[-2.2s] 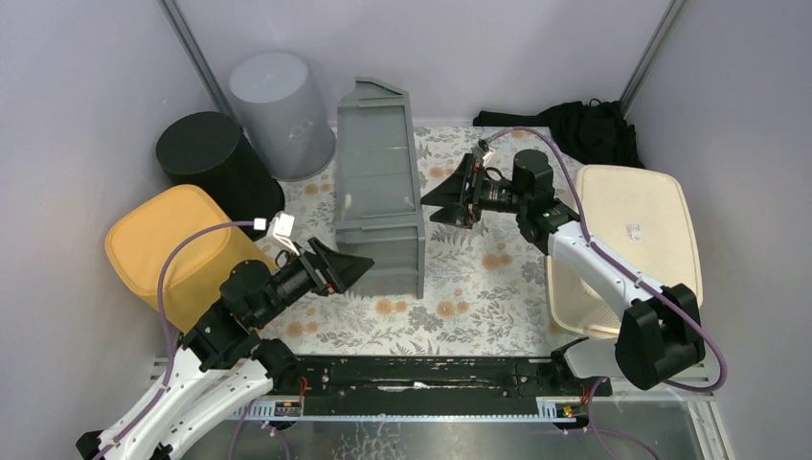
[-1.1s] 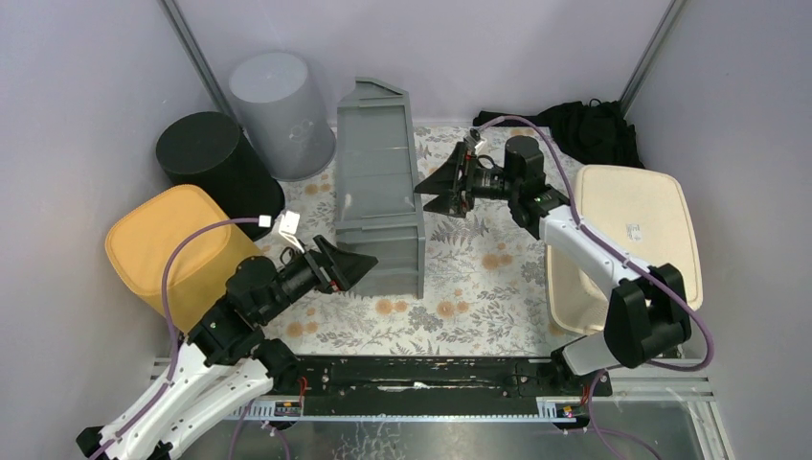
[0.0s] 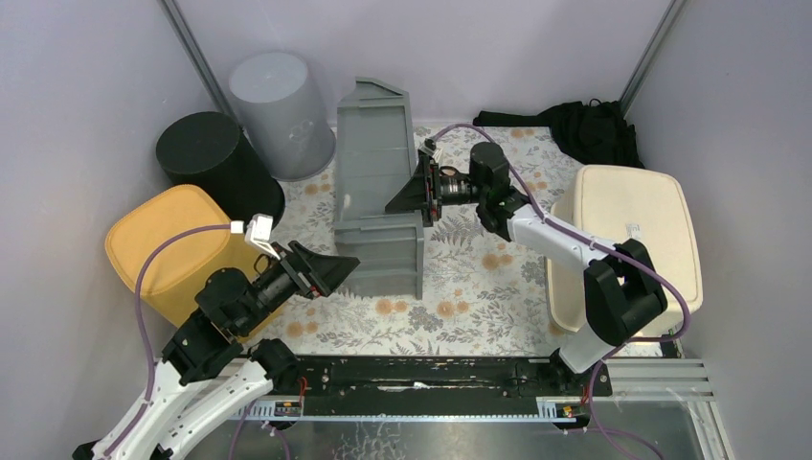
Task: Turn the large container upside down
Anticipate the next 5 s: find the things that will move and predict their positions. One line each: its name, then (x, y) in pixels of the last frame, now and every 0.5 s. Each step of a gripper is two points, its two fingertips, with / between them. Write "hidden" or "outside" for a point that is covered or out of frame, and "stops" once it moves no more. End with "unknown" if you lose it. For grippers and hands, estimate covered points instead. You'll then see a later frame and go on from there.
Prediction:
large grey plastic crate: (378, 191) (377, 190) (374, 186) (370, 177) (367, 168) (367, 163) (370, 162) (373, 161) (375, 160) stops
robot's left gripper: (338, 257)/(358, 258) (337, 257)/(357, 257) (337, 257)/(357, 257) (331, 255)/(351, 256) (322, 256)/(342, 257) stops
robot's right gripper: (386, 208)/(389, 221) (388, 219)/(390, 226) (385, 216)/(385, 221) (383, 205)/(382, 210) (377, 187)/(375, 192) (377, 187)/(375, 191) (386, 188)/(383, 193) (392, 189)/(388, 195) (398, 191)/(394, 197) (402, 199)/(398, 207) (403, 204)/(400, 213)

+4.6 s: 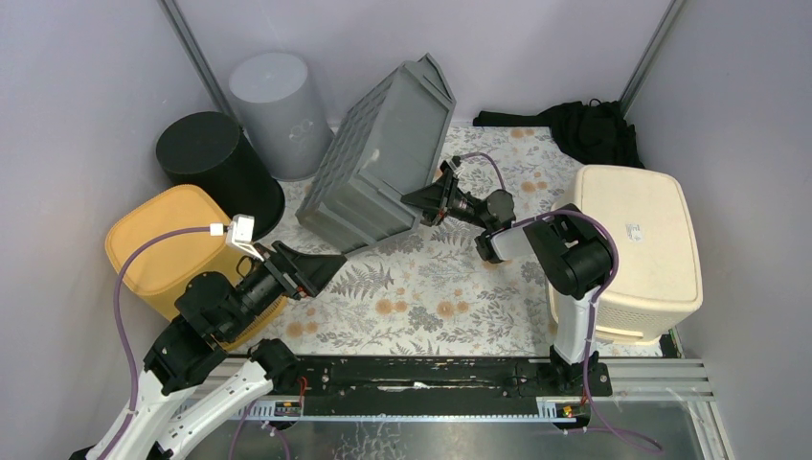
large grey plastic crate: (378, 158) (379, 158) (380, 160) (381, 165) (382, 169) (382, 169) (382, 171) (383, 177) stops
robot's left gripper: (324, 255)/(344, 255) (324, 256)/(345, 256) (324, 256)/(345, 256) (325, 257)/(345, 257) (325, 257)/(345, 257) (325, 257)/(345, 257) (325, 257)/(345, 257) (325, 258)/(345, 258) (327, 259)/(348, 259) (340, 263)/(362, 263) (345, 262)/(367, 262)
robot's right gripper: (402, 199)/(398, 207) (402, 206)/(400, 214) (404, 214)/(403, 222) (408, 222)/(408, 230) (410, 236)/(412, 243) (410, 238)/(411, 242) (411, 240)/(412, 242) (416, 237)/(416, 237) (419, 238)/(420, 242) (447, 186)/(460, 194) (457, 174)/(471, 182)

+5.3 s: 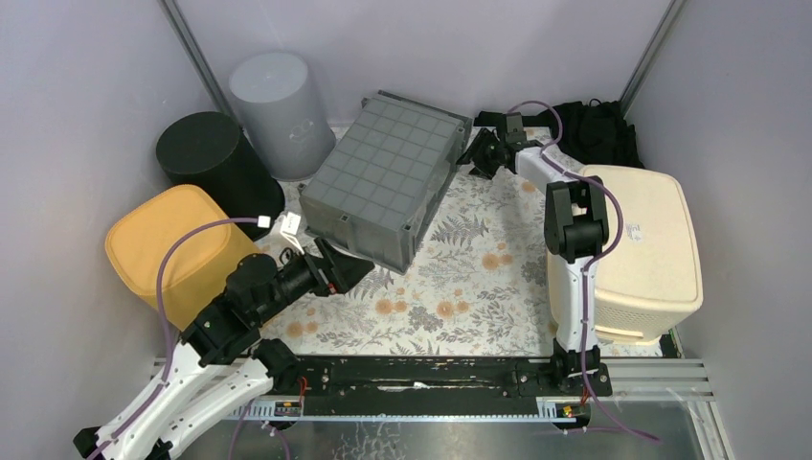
large grey plastic crate: (384, 178) (386, 177) (387, 175) (388, 173) (391, 170) (398, 167) (413, 166) (424, 166) stops
cream plastic basket: (624, 252) (625, 252) (626, 252) (626, 253) (635, 254) (647, 257) stops
robot's left gripper: (350, 264)/(373, 263) (361, 265)/(387, 263) (378, 263)/(405, 261) (395, 260)/(422, 259) (408, 259)/(435, 259) (422, 258)/(447, 259) (446, 255)/(470, 259) (477, 242)/(499, 249) (435, 212)/(462, 221) (365, 238)/(397, 237) (326, 228)/(360, 226)
robot's right gripper: (459, 163)/(471, 172) (471, 136)/(481, 146) (494, 147)/(511, 154) (509, 215)/(528, 221) (532, 234)/(557, 244) (553, 230)/(587, 247) (542, 218)/(577, 236) (535, 213)/(569, 230) (519, 207)/(551, 221) (503, 205)/(536, 211) (506, 210)/(539, 213)

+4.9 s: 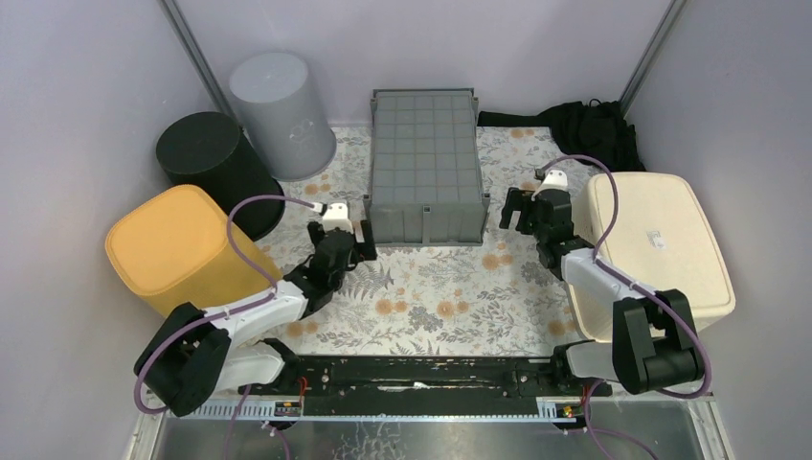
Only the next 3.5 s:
robot's left gripper: (335, 235)/(369, 233) (278, 218)/(311, 210) (281, 218)/(313, 213) stops
robot's right gripper: (504, 211)/(538, 213) (509, 206)/(543, 209) (524, 205)/(558, 210) (531, 206)/(566, 211) (534, 219)/(569, 225) (528, 222)/(563, 226) stops

